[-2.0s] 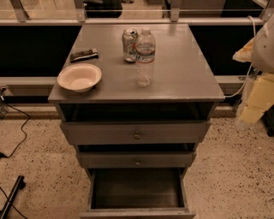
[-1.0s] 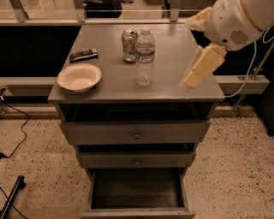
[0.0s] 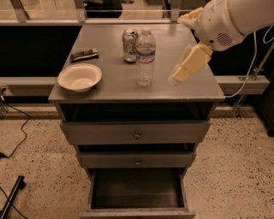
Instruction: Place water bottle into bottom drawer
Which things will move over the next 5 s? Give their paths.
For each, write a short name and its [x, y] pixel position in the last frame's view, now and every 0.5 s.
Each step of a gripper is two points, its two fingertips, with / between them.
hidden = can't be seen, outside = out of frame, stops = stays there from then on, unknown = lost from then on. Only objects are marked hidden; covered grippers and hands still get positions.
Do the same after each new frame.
clear plastic water bottle: [145, 58] [145, 58] [145, 58] [145, 58] [145, 58] [145, 58] [145, 58] [150, 56] [155, 55] [163, 65] [178, 99]
white gripper with yellow fingers: [171, 83]/[179, 20] [160, 75]/[173, 20] [147, 70]/[167, 24] [141, 68]/[162, 27] [135, 66]/[157, 30] [131, 62]/[150, 34] [131, 55]/[142, 40] [137, 54]/[148, 38] [143, 54]/[154, 35] [153, 66]/[163, 45] [169, 103]/[176, 78]

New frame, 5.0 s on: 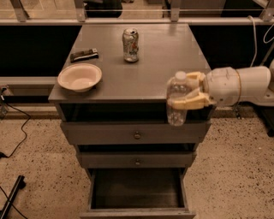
clear plastic water bottle: [178, 99] [185, 117] [182, 141] [176, 166] [175, 188] [173, 184] [172, 179] [169, 174] [171, 178] [174, 183] [173, 187]
white gripper with yellow fingers: [169, 103]/[176, 78] [176, 121]/[177, 100] [173, 143]/[173, 125] [169, 168]/[169, 150] [170, 190]/[169, 173] [168, 186]/[169, 169] [166, 181]/[168, 165] [162, 176]/[165, 162] [165, 179]/[168, 165] [166, 184]/[171, 170] [166, 187]/[171, 175]

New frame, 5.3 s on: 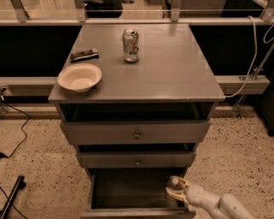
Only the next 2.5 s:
clear plastic water bottle: [173, 189] [168, 188] [164, 187] [162, 188] stops
white gripper with yellow fingers: [166, 189]/[171, 177] [162, 188]/[166, 177] [157, 188]/[161, 176] [156, 188]/[159, 177] [154, 188]/[158, 177] [153, 188]/[157, 176]

